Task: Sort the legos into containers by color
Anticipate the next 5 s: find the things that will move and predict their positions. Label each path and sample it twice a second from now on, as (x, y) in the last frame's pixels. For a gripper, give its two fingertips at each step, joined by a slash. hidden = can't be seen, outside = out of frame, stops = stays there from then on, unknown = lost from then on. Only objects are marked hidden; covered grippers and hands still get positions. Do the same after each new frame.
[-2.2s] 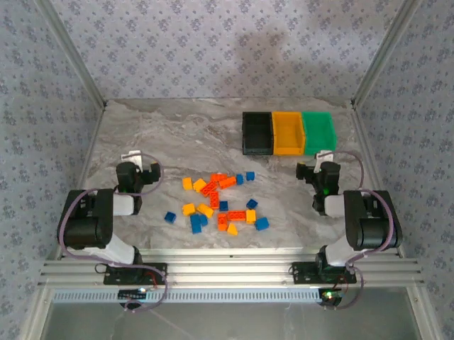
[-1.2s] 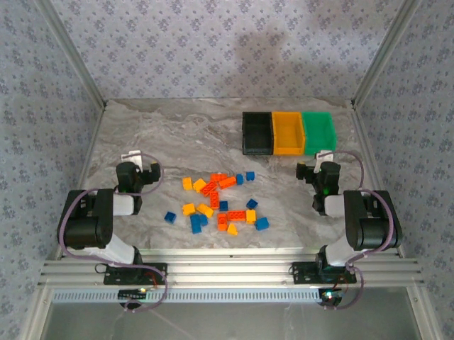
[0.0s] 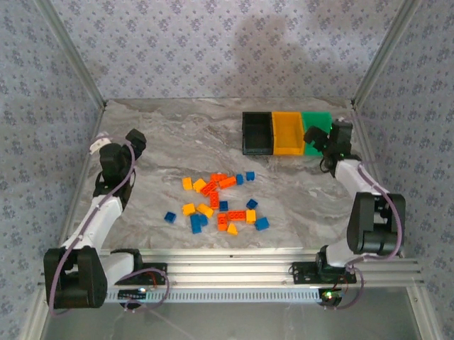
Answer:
black bin: (258, 133) (258, 133) (252, 132) (233, 135) (206, 148) (195, 156) stops
yellow bin: (288, 133) (288, 133) (283, 133) (264, 137) (238, 147) (226, 155) stops
green bin: (319, 133) (319, 133) (314, 134) (295, 139) (269, 147) (258, 153) stops
robot's left gripper: (119, 150)/(135, 133) (152, 154)/(166, 140) (160, 165)/(174, 152) (162, 171)/(177, 159) (152, 176)/(167, 163) (151, 180)/(167, 167) (151, 182)/(167, 169) (151, 183)/(169, 169) (156, 185)/(175, 174) (157, 188)/(175, 176) (157, 191)/(176, 179)
robot's right gripper: (312, 133)/(332, 145) (298, 129)/(316, 135) (295, 137)/(301, 138) (268, 138)/(272, 139) (246, 147)/(250, 147) (238, 162)/(243, 162) (241, 159)/(246, 159) (235, 154)/(252, 155) (250, 192)/(270, 191) (246, 202)/(264, 202) (250, 203)/(260, 203)

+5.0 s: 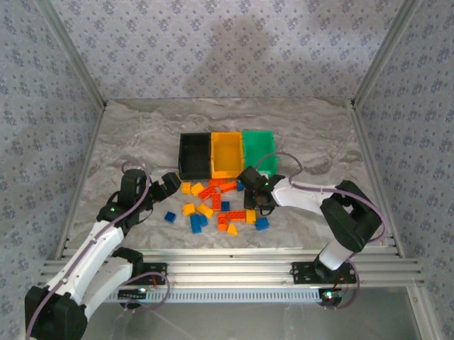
small blue brick: (170, 217) (170, 217) (170, 217) (170, 217) (168, 218) (166, 220) hidden hidden (263, 157) stops
robot's left gripper: (157, 191)/(176, 179) (157, 192)/(176, 180) (155, 198)/(175, 185) (156, 202)/(175, 191) (159, 220)/(176, 212) (159, 220)/(169, 216) (172, 197)/(181, 194) (232, 147)/(240, 146) (250, 139)/(263, 138) (247, 136)/(270, 133) (208, 168)/(231, 168)
robot's right gripper: (250, 203)/(260, 203) (254, 169)/(263, 170) (248, 145)/(261, 147) (248, 146)/(264, 149) (252, 157)/(268, 160) (255, 155)/(271, 158) (260, 158)/(276, 162) (271, 172)/(287, 177) (279, 176)/(296, 182) (279, 178)/(296, 183) (260, 195)/(277, 196)

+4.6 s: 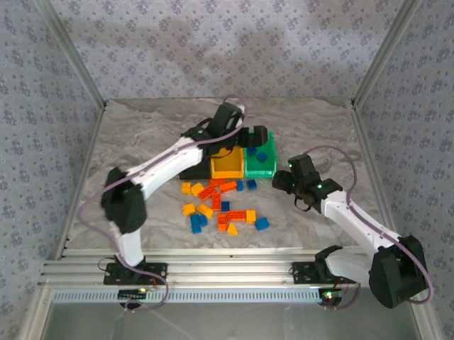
square yellow brick: (250, 216) (250, 216) (250, 217) (244, 205) (247, 203) (259, 212) (263, 211) (266, 211) (270, 211) (273, 210) hidden
long orange brick: (236, 215) (236, 215) (236, 215) (229, 203) (232, 201) (244, 210) (249, 210) (253, 210) stops
robot's left gripper: (241, 137)/(264, 135) (198, 180)/(221, 179) (176, 192)/(200, 190) (171, 193)/(196, 190) (160, 196)/(185, 192) (160, 197)/(185, 193) stops
robot's right gripper: (278, 180)/(295, 185) (253, 201)/(269, 201) (244, 214)/(258, 211) (247, 213)/(254, 211) (228, 183)/(235, 181) (258, 209)/(265, 208) (255, 206)/(268, 205) (262, 207)/(275, 207) (265, 206)/(276, 206) (270, 206)/(284, 207) (268, 200)/(275, 200)

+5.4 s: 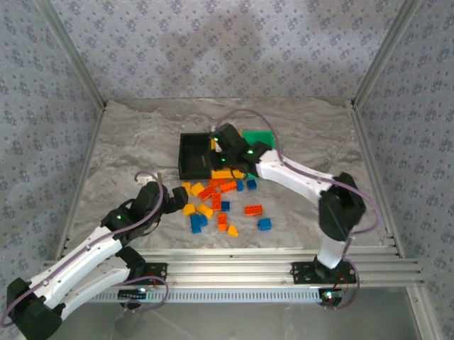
long orange brick: (216, 201) (216, 201) (216, 201) (216, 201) hidden hidden hidden hidden (224, 151) (228, 154) (233, 159)
robot's left gripper: (158, 198)/(181, 191) (152, 204)/(176, 196) (161, 206)/(184, 200) (205, 200)/(223, 203) (215, 197)/(230, 201) (211, 196)/(223, 198) (201, 206)/(212, 208) (207, 204)/(214, 206) (221, 178)/(228, 179) (226, 153)/(233, 153) (224, 151)/(242, 152)
robot's right gripper: (209, 160)/(216, 158) (186, 150)/(195, 148) (192, 149)/(207, 146) (246, 167)/(262, 167) (262, 175)/(277, 176) (265, 176)/(280, 178) (266, 176)/(282, 178) (267, 175)/(283, 177) (270, 176)/(285, 178) (272, 179)/(287, 182) (273, 180)/(289, 183)

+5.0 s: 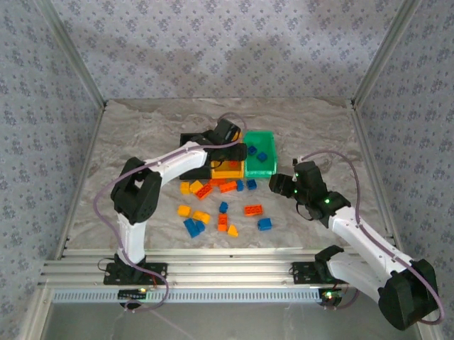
long orange brick: (253, 210) (253, 210) (253, 211) (252, 211) hidden hidden hidden hidden (222, 151) stops
robot's left gripper: (224, 151)/(242, 152) (210, 154)/(235, 157) (174, 190)/(199, 189) (165, 192)/(190, 189) (163, 193)/(188, 189) (159, 198)/(184, 192) (154, 200)/(179, 194) (165, 203)/(187, 201) (177, 208)/(193, 208) (181, 203)/(189, 203) (185, 153)/(194, 152)
robot's right gripper: (273, 180)/(289, 183) (268, 186)/(285, 189) (245, 207)/(269, 204) (243, 209)/(264, 206) (242, 201)/(257, 198) (215, 149)/(230, 147) (209, 139)/(230, 139) (225, 154)/(247, 155) (241, 171)/(263, 172) (245, 172)/(267, 174) (250, 178)/(272, 181)

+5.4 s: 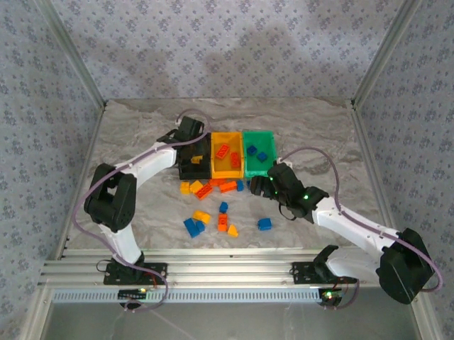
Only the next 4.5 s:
wide blue brick: (264, 225) (264, 225) hidden hidden hidden (254, 164) stops
robot's left gripper: (187, 148)/(202, 146) (186, 145)/(211, 141) (172, 194)/(195, 189) (168, 198)/(192, 192) (166, 200)/(190, 194) (165, 203)/(189, 198) (176, 208)/(198, 207) (174, 195)/(191, 194) (179, 181)/(192, 180) (177, 186)/(185, 186)
robot's right gripper: (256, 182)/(278, 185) (255, 199)/(278, 201) (253, 226)/(271, 224) (259, 215)/(268, 214) (256, 155)/(265, 156) (248, 142)/(267, 145) (248, 163)/(270, 165) (254, 176)/(276, 178) stops

